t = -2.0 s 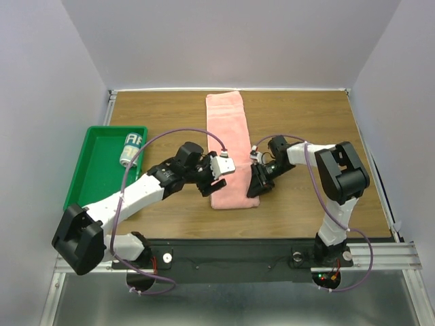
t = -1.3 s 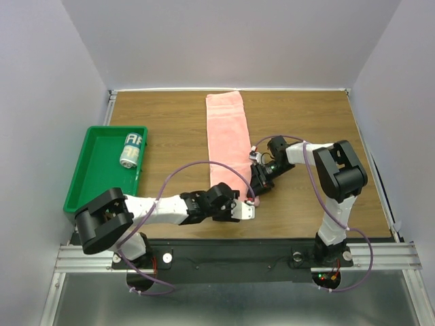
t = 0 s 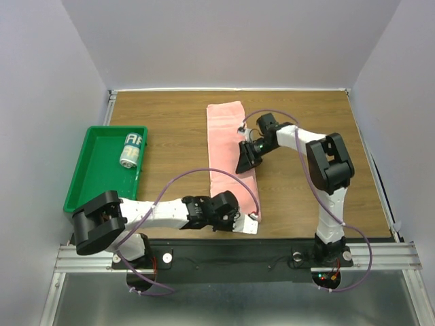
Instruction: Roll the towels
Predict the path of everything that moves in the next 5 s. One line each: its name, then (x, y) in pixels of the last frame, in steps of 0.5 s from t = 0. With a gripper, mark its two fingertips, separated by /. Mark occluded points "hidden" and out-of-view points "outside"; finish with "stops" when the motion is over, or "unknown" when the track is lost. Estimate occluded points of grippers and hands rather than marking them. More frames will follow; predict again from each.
robot's left gripper: (232, 222)/(232, 222) (233, 196)/(233, 196) (229, 189)/(229, 189) (230, 189)/(230, 189) (230, 188)/(230, 188) (230, 188)/(230, 188) (226, 182)/(227, 191) (230, 195)/(228, 217) (230, 191)/(230, 204) (231, 197)/(231, 202) (237, 198)/(237, 201)
robot's right gripper: (236, 173)/(238, 173) (235, 189)/(236, 189) (235, 188)/(238, 188) (244, 177)/(246, 176) (245, 186)/(246, 187) (243, 189)/(244, 190) (244, 193)/(244, 193) (242, 194)/(243, 195) (241, 195)/(242, 196) (250, 167)/(258, 168) (275, 155)/(288, 141)

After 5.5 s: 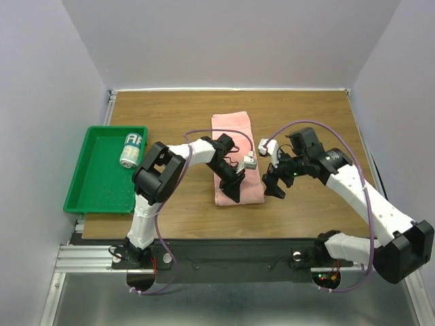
pink towel: (236, 160) (233, 160) (230, 160) (227, 161) (225, 159) (225, 161) (224, 165) stops
robot's left gripper: (238, 203)/(238, 205) (238, 204)/(238, 205) (235, 203)/(235, 206) (214, 189)/(218, 195) (190, 163)/(199, 180) (205, 185)/(205, 208) (216, 190)/(212, 210) (219, 196)/(218, 203) (225, 200)/(223, 208) (227, 198)/(226, 204) (226, 197)/(225, 200)
robot's right gripper: (264, 192)/(271, 172) (247, 203)/(248, 181) (246, 204)/(246, 200) (235, 203)/(234, 199) (231, 199)/(231, 196) (228, 200)/(228, 199) (229, 202)/(229, 201) (233, 205)/(233, 205) (248, 164)/(252, 160) (268, 167)/(274, 156) (242, 198)/(245, 177)

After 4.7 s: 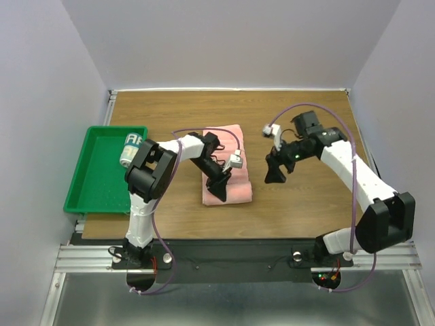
pink towel: (226, 166) (222, 166) (219, 167) (219, 170) (211, 177) (210, 180) (210, 180) (211, 179) (210, 178) stops
robot's left gripper: (227, 198)/(226, 202) (225, 198)/(225, 200) (222, 199)/(222, 201) (200, 170)/(202, 181) (175, 145)/(186, 164) (197, 178)/(199, 203) (211, 191)/(208, 214) (211, 197)/(211, 205) (211, 195)/(211, 203) (213, 191)/(213, 196) (213, 189)/(213, 192)
robot's right gripper: (265, 180)/(271, 166) (234, 198)/(236, 176) (232, 196)/(232, 195) (232, 200)/(232, 196) (223, 207)/(223, 204) (220, 206)/(221, 206) (220, 206)/(221, 206) (222, 200)/(224, 201) (237, 169)/(241, 170) (249, 160)/(255, 151) (222, 192)/(224, 171)

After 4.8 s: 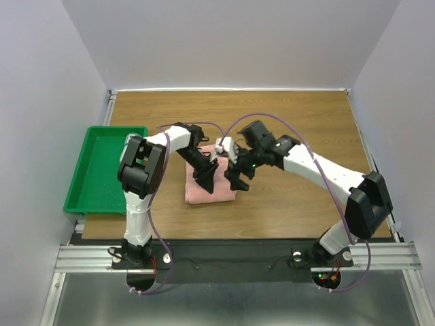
pink towel: (209, 175) (209, 175) (206, 179) (203, 183) (202, 185) (204, 185) stops
robot's left gripper: (213, 190)/(214, 193) (213, 189)/(213, 192) (209, 181)/(210, 188) (177, 144)/(182, 157) (184, 165)/(187, 188) (204, 188)/(200, 211) (204, 195)/(203, 200) (207, 191)/(207, 197) (209, 187)/(209, 190) stops
robot's right gripper: (230, 187)/(234, 167) (221, 201)/(220, 181) (217, 191)/(217, 188) (213, 198)/(214, 196) (211, 199)/(212, 198) (211, 199)/(212, 200) (214, 196)/(217, 197) (252, 144)/(259, 141) (244, 178)/(252, 161) (218, 197)/(216, 175) (216, 187)/(216, 186)

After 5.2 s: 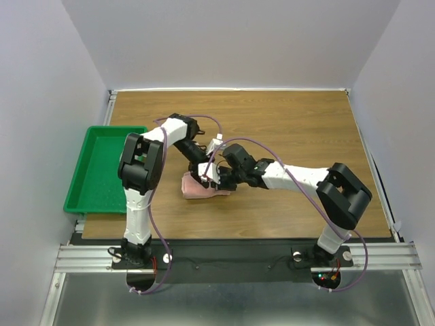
pink towel: (207, 185) (210, 190) (211, 191) (212, 192) (213, 192) (196, 182) (151, 156) (111, 138) (90, 150) hidden (114, 150)
robot's left gripper: (207, 182)/(208, 187) (169, 140)/(175, 152) (199, 178)/(200, 202) (214, 187)/(210, 209) (217, 188)/(214, 204) (213, 191)/(213, 207) (184, 146)/(194, 157) (85, 134)/(103, 137) (83, 143)/(99, 146) (98, 146)/(112, 149) (109, 144)/(123, 147)
robot's right gripper: (217, 188)/(217, 185) (219, 193)/(219, 189) (220, 191)/(220, 190) (222, 196)/(222, 196) (224, 197)/(224, 196) (251, 169)/(256, 166) (258, 165)/(264, 161) (259, 168)/(265, 164) (259, 170)/(266, 165) (260, 170)/(266, 166) (260, 175)/(267, 171)

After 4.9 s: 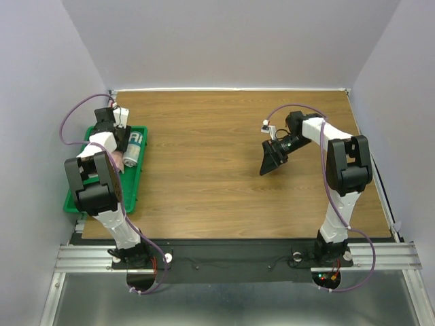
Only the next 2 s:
robot's left gripper: (107, 144)/(122, 147) (110, 144)/(124, 147) (110, 145)/(124, 148) (102, 132)/(124, 136) (119, 114)/(141, 120)

